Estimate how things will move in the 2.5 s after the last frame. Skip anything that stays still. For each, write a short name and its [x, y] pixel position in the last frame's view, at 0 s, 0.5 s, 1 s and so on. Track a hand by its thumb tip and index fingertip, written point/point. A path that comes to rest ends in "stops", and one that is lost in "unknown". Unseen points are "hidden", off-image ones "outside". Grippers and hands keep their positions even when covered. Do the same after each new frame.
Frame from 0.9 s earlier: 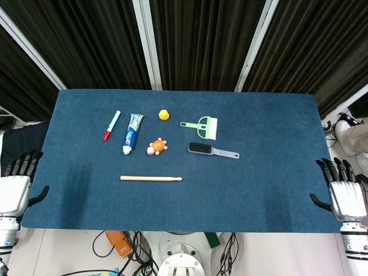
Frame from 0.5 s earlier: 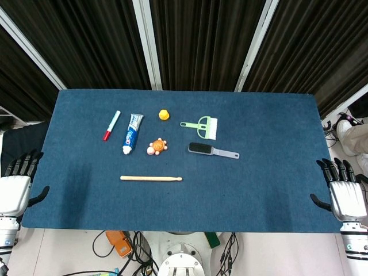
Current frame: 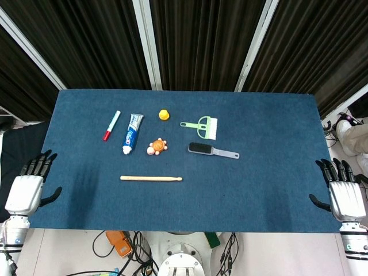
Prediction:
left hand: [60, 187]/[56, 154] [109, 186]/[113, 159] [138, 187]/[145, 164] [146, 186]/[151, 170] [149, 185]/[153, 174] [151, 187]/[154, 177]

